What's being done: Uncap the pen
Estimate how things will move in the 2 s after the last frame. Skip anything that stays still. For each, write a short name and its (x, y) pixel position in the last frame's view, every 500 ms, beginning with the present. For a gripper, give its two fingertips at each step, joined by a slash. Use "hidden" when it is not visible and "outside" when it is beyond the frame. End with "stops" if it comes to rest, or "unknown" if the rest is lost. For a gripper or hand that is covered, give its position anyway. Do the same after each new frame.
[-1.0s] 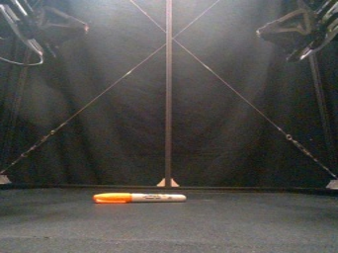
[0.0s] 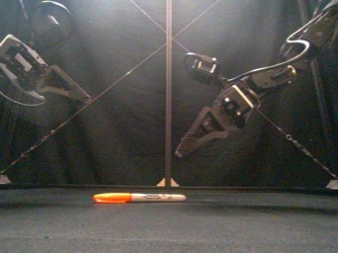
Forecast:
marker with orange cap: (139, 198) (142, 195) (144, 191) (146, 176) (148, 153)
left gripper: (89, 98)/(90, 100) (94, 91)/(97, 99) (98, 84)/(103, 98) (109, 99)/(114, 112) (125, 130)/(127, 139)
right gripper: (178, 155)/(176, 153) (174, 170)/(172, 166) (170, 184)/(168, 179) (168, 177)/(167, 172) (169, 155)/(168, 151)

